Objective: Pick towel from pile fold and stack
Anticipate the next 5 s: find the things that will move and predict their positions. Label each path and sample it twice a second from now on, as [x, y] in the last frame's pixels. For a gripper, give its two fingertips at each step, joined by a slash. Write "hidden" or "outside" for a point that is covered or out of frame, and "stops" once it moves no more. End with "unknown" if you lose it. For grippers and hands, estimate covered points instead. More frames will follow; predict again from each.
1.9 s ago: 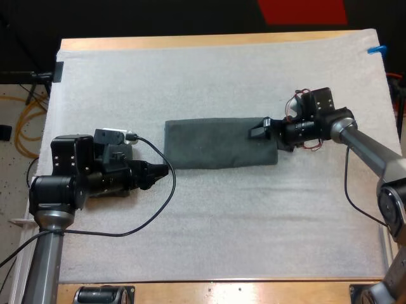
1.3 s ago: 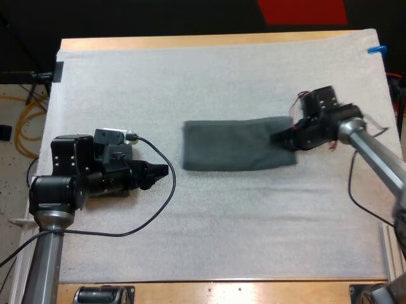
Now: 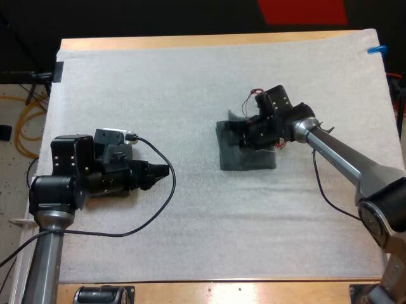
dark grey towel: [247, 143] [247, 144] [247, 144] [246, 144] [246, 144] [246, 144] [246, 144] [249, 143] [233, 140] [160, 147] [121, 154]
robot's left gripper: [151, 163]/[170, 163] [151, 163]/[170, 163] [151, 162]/[170, 163] [159, 153]/[180, 155] [211, 144]/[234, 142] [227, 141]/[248, 130] [230, 148]/[253, 136] [241, 148]/[254, 142] [239, 142]/[240, 141] [147, 133]/[148, 133] [121, 149]/[122, 149]
robot's right gripper: [232, 137]/[239, 137] [212, 141]/[235, 136] [206, 154]/[226, 150] [246, 143]/[273, 122] [297, 157]/[333, 131] [315, 175]/[354, 149] [319, 175]/[358, 150] [320, 175]/[357, 151] [320, 174]/[357, 151] [318, 174]/[354, 151] [290, 193]/[313, 164]

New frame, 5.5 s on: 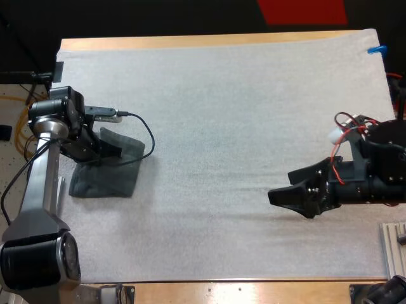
dark grey towel: [113, 158] [108, 163] [103, 168] stops
robot's left gripper: [100, 152]/[101, 152] [91, 156]/[93, 156] [79, 155]/[92, 157] [78, 156]/[93, 156] [96, 170]/[110, 170] [100, 154]/[113, 153] [120, 143]/[132, 139] [102, 105]/[116, 102] [101, 113]/[116, 113] [87, 113]/[104, 115] [86, 113]/[104, 115]
robot's right gripper: [270, 197]/[286, 168] [269, 196]/[285, 168] [269, 196]/[285, 168] [268, 194]/[284, 166] [268, 194]/[284, 166] [268, 193]/[284, 165] [269, 192]/[286, 164] [269, 192]/[286, 164] [266, 174]/[287, 145] [320, 117]/[350, 100] [389, 120]/outside

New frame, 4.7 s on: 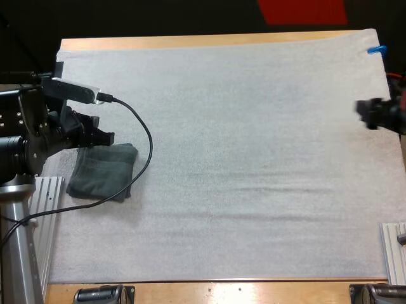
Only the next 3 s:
robot's left gripper: [82, 112]/[99, 113] [82, 116]/[101, 120] [78, 182]/[97, 185] [84, 226]/[103, 228] [95, 231]/[112, 233] [96, 207]/[113, 209] [95, 216]/[112, 218]
robot's right gripper: [363, 108]/[401, 96] [392, 138]/outside [384, 191]/outside [378, 215]/outside [375, 214]/outside [375, 209]/outside [364, 216]/[405, 205]

